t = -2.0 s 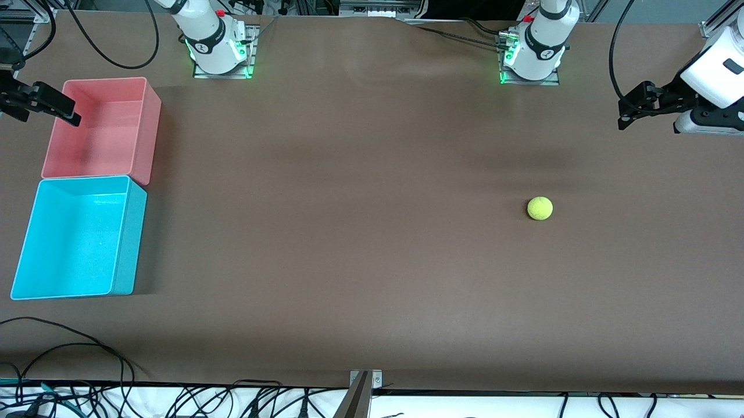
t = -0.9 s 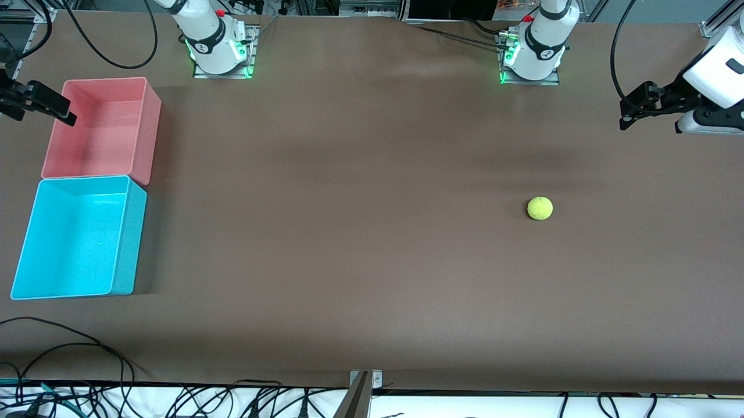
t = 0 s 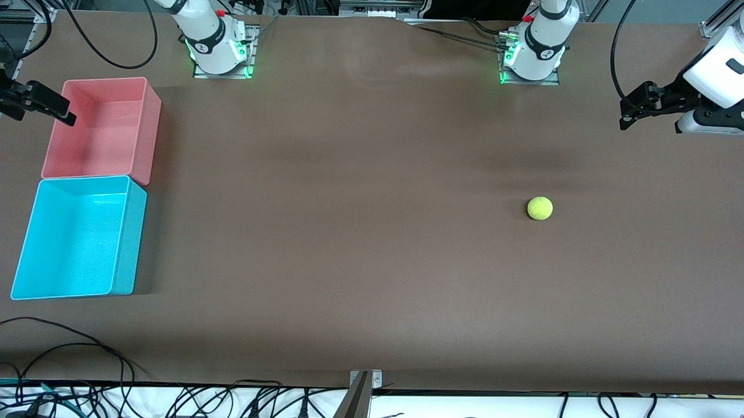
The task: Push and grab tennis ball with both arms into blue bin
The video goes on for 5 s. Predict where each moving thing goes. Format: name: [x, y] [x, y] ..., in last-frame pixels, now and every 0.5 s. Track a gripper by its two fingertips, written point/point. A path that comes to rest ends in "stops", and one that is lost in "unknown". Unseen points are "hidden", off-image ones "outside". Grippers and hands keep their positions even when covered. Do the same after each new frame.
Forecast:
robot's left gripper: [624, 124]/[674, 127] [623, 124]/[674, 127] [623, 124]/[674, 127] [623, 124]/[674, 127] [623, 124]/[674, 127] [622, 124]/[673, 127] [622, 124]/[672, 127] [613, 123]/[661, 127] [612, 123]/[660, 127] [607, 122]/[655, 127] [597, 120]/[645, 126]
robot's right gripper: [24, 116]/[71, 121] [16, 115]/[64, 120] [14, 114]/[62, 120] [10, 113]/[57, 120] [10, 113]/[57, 120] [10, 113]/[57, 120] [8, 113]/[56, 119] stops

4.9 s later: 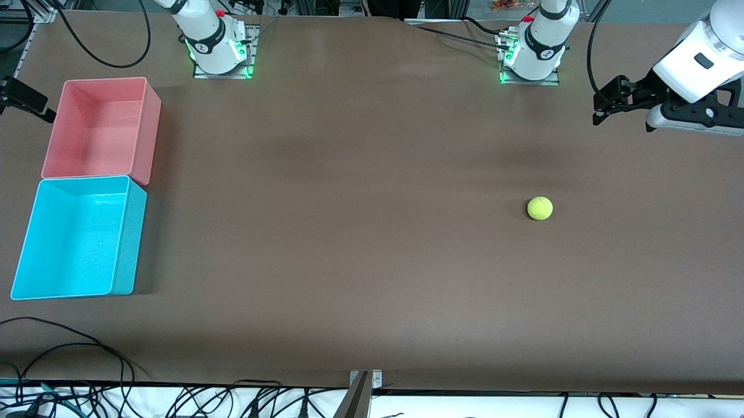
robot's left gripper: [597, 120]/[645, 126] [598, 129]/[645, 133] [616, 154]/[660, 155] [599, 164]/[641, 165] [591, 168]/[630, 168] [575, 173]/[611, 173] [566, 180]/[600, 180] [556, 191]/[586, 191] [552, 193]/[562, 193] [557, 198]/[557, 198] [560, 199]/[560, 199]
robot's right gripper: [4, 111]/[52, 118] [3, 111]/[51, 118] [2, 109]/[49, 117] [2, 109]/[49, 117] [2, 109]/[49, 117] [1, 109]/[49, 117] outside/[45, 116] outside/[45, 116] outside/[46, 118] [1, 135]/[48, 143] outside/[44, 149]

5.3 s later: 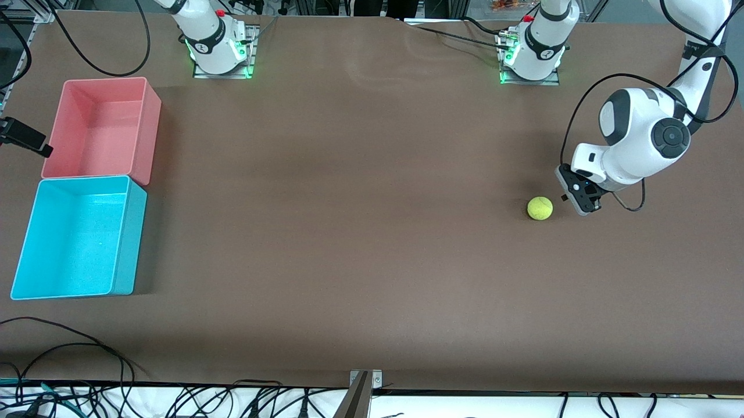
yellow tennis ball: [539, 208] [539, 208] [539, 208] [539, 208] [539, 208] [539, 208] [535, 208] [479, 210] [415, 213] [357, 215] [304, 218]
robot's left gripper: [565, 197]/[565, 198] [567, 203]/[567, 203] [564, 205]/[564, 205] [563, 208]/[563, 208] [560, 210]/[560, 210] [559, 210]/[559, 211] [551, 210]/[551, 211] [506, 204]/[506, 205] [518, 207]/[518, 207] [528, 209]/[528, 209] [542, 200]/[548, 211]
robot's right gripper: [2, 143]/[48, 152] [5, 145]/[50, 154] [14, 146]/[60, 153] [30, 142]/[78, 146] [30, 141]/[77, 145] [33, 141]/[81, 145] [34, 141]/[81, 145] [35, 140]/[82, 143] [36, 137]/[83, 141] [37, 137]/[84, 141] [62, 166]/[106, 169]

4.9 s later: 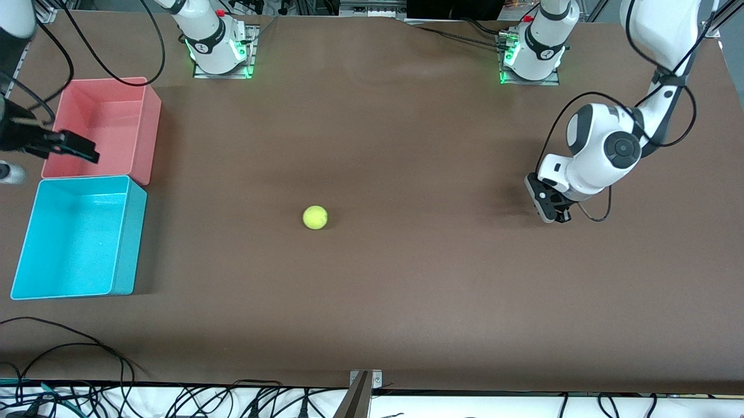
yellow tennis ball: [315, 217] [275, 222] [244, 228] [227, 231] [220, 232] [217, 230] [216, 230] [214, 230] [194, 232] [126, 214] [99, 200]
robot's left gripper: [539, 205]/[542, 212] [560, 188]/[577, 215] [592, 181]/[625, 208] [642, 134]/[691, 157] [651, 125]/[703, 140] [648, 130]/[699, 145] [644, 124]/[693, 139] [639, 121]/[686, 132] [635, 120]/[683, 130] [638, 119]/[686, 129] [642, 119]/[689, 128]
robot's right gripper: [51, 156]/[96, 160] [82, 184]/[123, 189] [138, 207]/[177, 210] [181, 235]/[215, 235] [186, 238]/[220, 238] [193, 233]/[225, 234] [197, 231]/[227, 231] [203, 232]/[224, 232] [183, 234]/[205, 235] [110, 214]/[135, 214] [85, 201]/[110, 201]

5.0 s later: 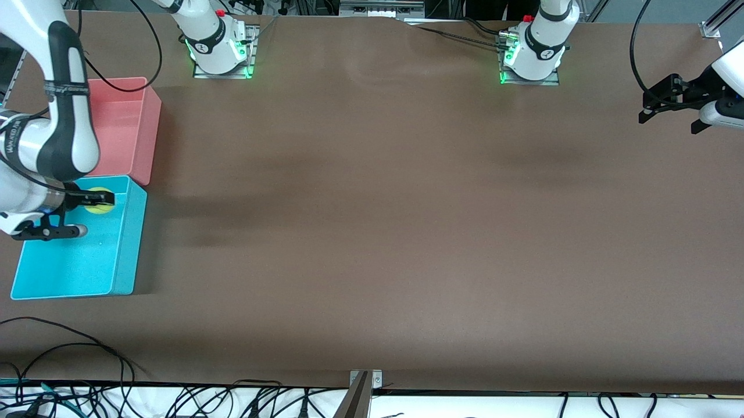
yellow tennis ball: [99, 201] [98, 194] [99, 191] [112, 196] [111, 208] [110, 217] stops
robot's right gripper: [87, 202]/[112, 201] [85, 196]/[108, 194] [87, 192]/[109, 189] [90, 194]/[119, 191] [78, 198]/[110, 194] [24, 188]/[64, 186] [16, 151]/[61, 155] [69, 135]/[110, 140] [51, 115]/[94, 122] stops

